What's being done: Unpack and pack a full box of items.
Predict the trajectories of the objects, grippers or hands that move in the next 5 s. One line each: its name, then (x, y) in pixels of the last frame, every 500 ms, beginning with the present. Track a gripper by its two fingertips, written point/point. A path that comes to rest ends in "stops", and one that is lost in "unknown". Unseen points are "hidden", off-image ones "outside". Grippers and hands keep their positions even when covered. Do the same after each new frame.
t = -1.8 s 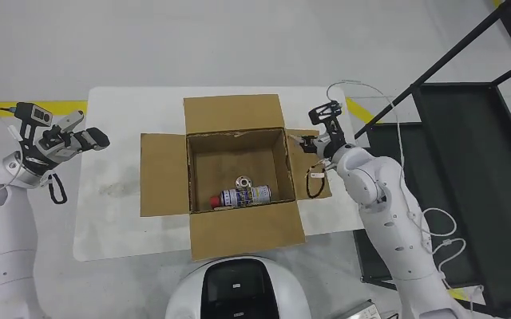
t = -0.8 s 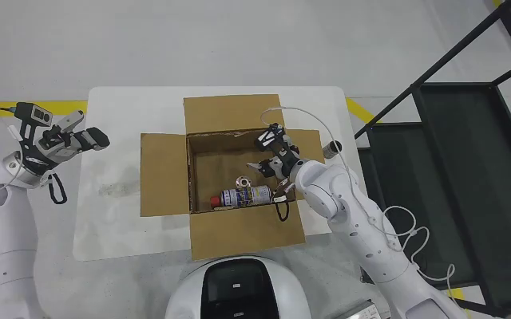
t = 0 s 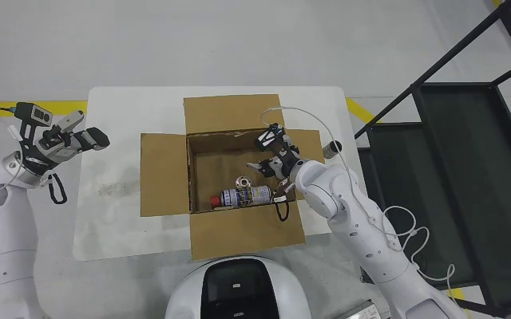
robot's right gripper: (246, 168)/(281, 139) (246, 168)/(281, 139) (246, 168)/(281, 139) (241, 168)/(276, 140) (227, 180)/(264, 163) (227, 180)/(265, 165) (227, 180)/(265, 165) (227, 180)/(265, 165) (222, 181)/(260, 170) (223, 182)/(257, 173) (224, 183)/(252, 175)

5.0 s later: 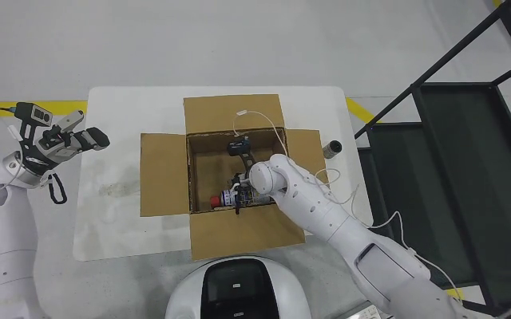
silver metal flange: hidden hidden hidden (244, 183) (244, 183) (244, 183) (244, 183) hidden (253, 172) stops
robot's right gripper: (224, 183)/(252, 175) (230, 182)/(246, 178) (237, 175)/(240, 175) (238, 170)/(254, 168) (238, 174)/(253, 171) (237, 176)/(254, 172) (242, 174)/(247, 173) (237, 173)/(242, 172) (250, 175)/(256, 172) stops

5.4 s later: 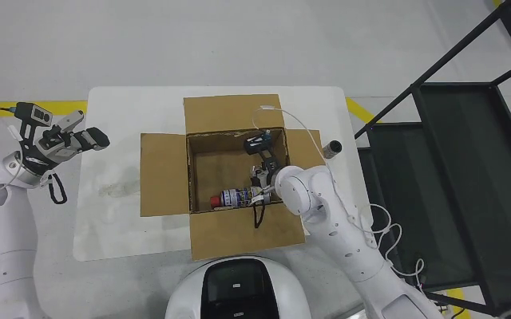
silver metal flange: (256, 172) (299, 171) (344, 184) (335, 177) (334, 179) (333, 179) (333, 179) (333, 179) hidden hidden hidden
robot's right gripper: (251, 174)/(256, 172) (299, 171)/(304, 170) (341, 183)/(346, 185) (330, 171)/(334, 172) (323, 166)/(344, 176) (335, 148)/(370, 163) (278, 167)/(312, 145) (262, 171)/(294, 144) (243, 179)/(265, 138) (232, 198)/(246, 158) (230, 203)/(242, 164)

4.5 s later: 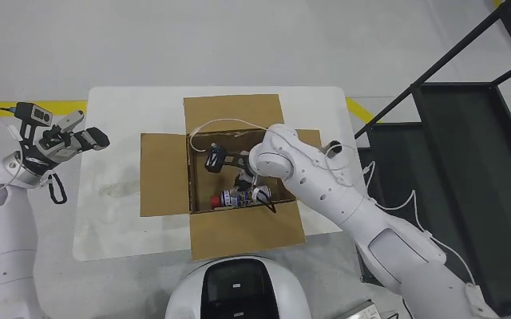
WD-40 spray can with red cap: (241, 197) (243, 194) (244, 191) (246, 187) (248, 172) (245, 165) (247, 160) (270, 158) (303, 164) (312, 169) (337, 168)
robot's right gripper: (232, 198)/(246, 158) (230, 203)/(242, 164) (230, 206)/(242, 169) (231, 195)/(238, 175) (233, 175)/(240, 161) (227, 169)/(233, 154) (226, 165)/(233, 148) (258, 156)/(265, 139) (303, 172)/(312, 154) (303, 174)/(313, 156) (332, 168)/(342, 152)

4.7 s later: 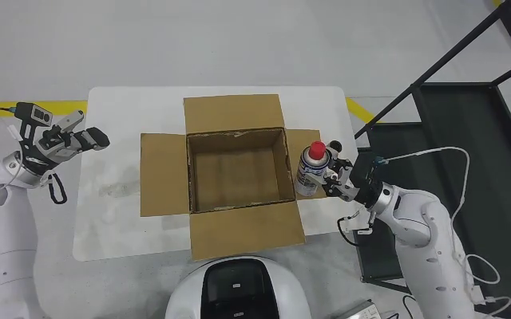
WD-40 spray can with red cap: (312, 169) (354, 167) (357, 180) (358, 190) (354, 192) (355, 195) (355, 195) (356, 194) (362, 183) (339, 168) (301, 169)
robot's right gripper: (303, 174)/(313, 156) (350, 169)/(361, 155) (359, 183)/(374, 174) (350, 192)/(366, 185) (347, 190)/(362, 184) (344, 193)/(366, 184) (339, 203)/(373, 190) (340, 193)/(371, 185) (353, 183)/(368, 177) (330, 172)/(349, 154) (278, 182)/(291, 158)

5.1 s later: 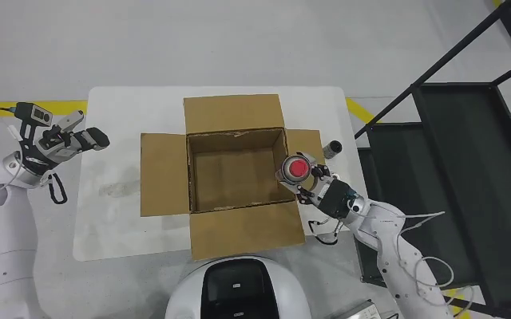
WD-40 spray can with red cap: (294, 170) (289, 167) (257, 167) (244, 180) (233, 193) stops
robot's right gripper: (278, 182)/(292, 158) (277, 181)/(291, 157) (248, 180)/(254, 156) (238, 196)/(241, 174) (236, 206)/(239, 163) (262, 178)/(285, 132) (322, 179)/(357, 152) (323, 184)/(357, 158) (333, 182)/(367, 167) (326, 180)/(345, 172) (323, 179)/(338, 173)

